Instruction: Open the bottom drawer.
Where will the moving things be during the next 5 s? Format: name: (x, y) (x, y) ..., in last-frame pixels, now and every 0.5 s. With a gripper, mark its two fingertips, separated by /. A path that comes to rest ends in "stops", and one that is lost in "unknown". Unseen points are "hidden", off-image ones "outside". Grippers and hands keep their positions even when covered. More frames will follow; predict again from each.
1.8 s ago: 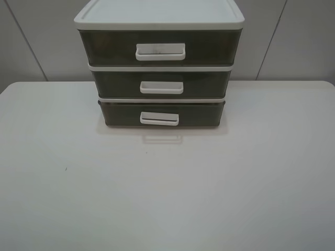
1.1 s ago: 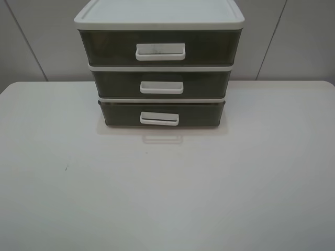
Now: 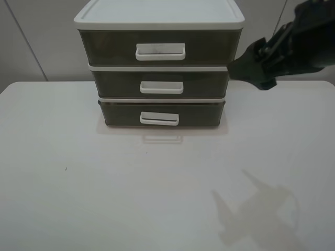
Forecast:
black robot gripper: (263, 40)/(227, 67) (184, 82)/(176, 126) (172, 121)/(178, 173) (169, 119)/(174, 164) (166, 116)/(170, 156) (163, 116)/(167, 150) (161, 118)/(164, 147) (160, 119)/(161, 135) (159, 120)/(160, 127) (158, 122)/(159, 126) (159, 128)/(159, 132)

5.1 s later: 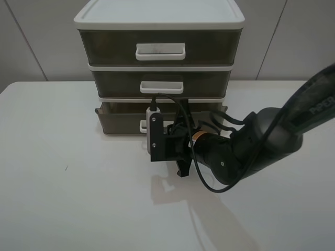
translucent brown drawer with white handle: (161, 118) (161, 121) (160, 124) (160, 126) stops
black robot gripper: (159, 129)/(159, 133) (157, 136)/(157, 141) (156, 143)/(156, 149) (155, 148)/(156, 153) (154, 150)/(155, 155) (153, 151)/(154, 158) (152, 138)/(155, 175) (170, 118)/(169, 184) outside outside outside

